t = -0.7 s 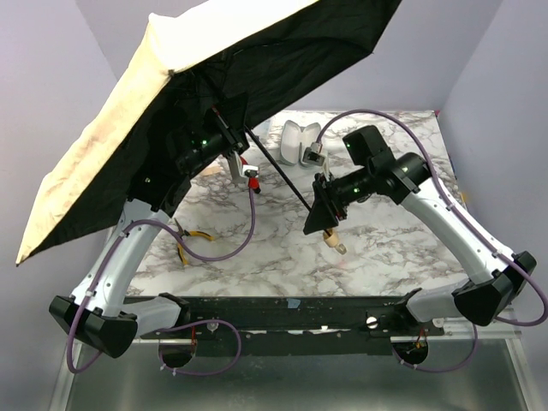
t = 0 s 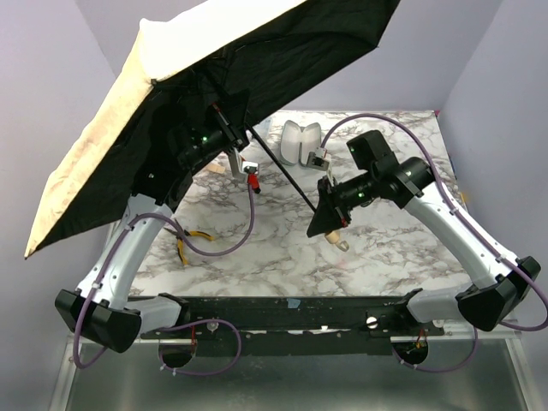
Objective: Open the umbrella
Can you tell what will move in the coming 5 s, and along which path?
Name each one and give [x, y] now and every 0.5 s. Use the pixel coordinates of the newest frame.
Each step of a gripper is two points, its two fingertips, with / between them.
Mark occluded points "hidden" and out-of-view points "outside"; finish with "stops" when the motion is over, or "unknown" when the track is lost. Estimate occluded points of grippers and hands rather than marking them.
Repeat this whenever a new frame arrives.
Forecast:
beige umbrella with black lining: [188, 92] [222, 98] [222, 91] [213, 87] [207, 87] [205, 79] [198, 80] [187, 106] [143, 124] [137, 121] [167, 121]
robot's left gripper: [245, 90]/[244, 91] [240, 80]/[239, 82] [236, 63]/[235, 65] [230, 46]/[229, 48] [228, 51]/[227, 57] [254, 103]/[251, 108] [273, 146]/[269, 150] [278, 158]/[278, 158] [234, 149]/[233, 150] [222, 134]/[222, 135] [221, 134]/[216, 141]
robot's right gripper: [308, 234]/[308, 234] [309, 230]/[309, 230] [305, 218]/[305, 217] [302, 205]/[302, 204] [295, 210]/[296, 210] [288, 203]/[288, 203] [281, 202]/[281, 201] [278, 214]/[278, 213] [286, 201]/[293, 183] [314, 161]/[329, 147] [325, 168]/[343, 153]

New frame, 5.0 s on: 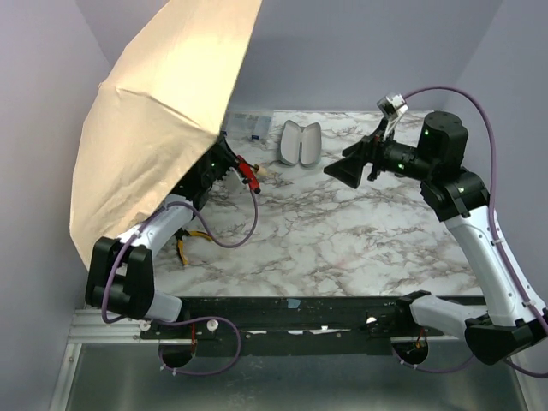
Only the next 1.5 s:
beige umbrella with black lining: [163, 120] [232, 145] [276, 147] [274, 149]
robot's left gripper: [221, 133]/[217, 139] [266, 160]/[250, 173] [323, 201]/[305, 218] [313, 217]/[308, 245]
robot's right gripper: [325, 167]/[342, 151] [328, 178]/[348, 163] [341, 174]/[367, 160] [354, 209]/[381, 191]

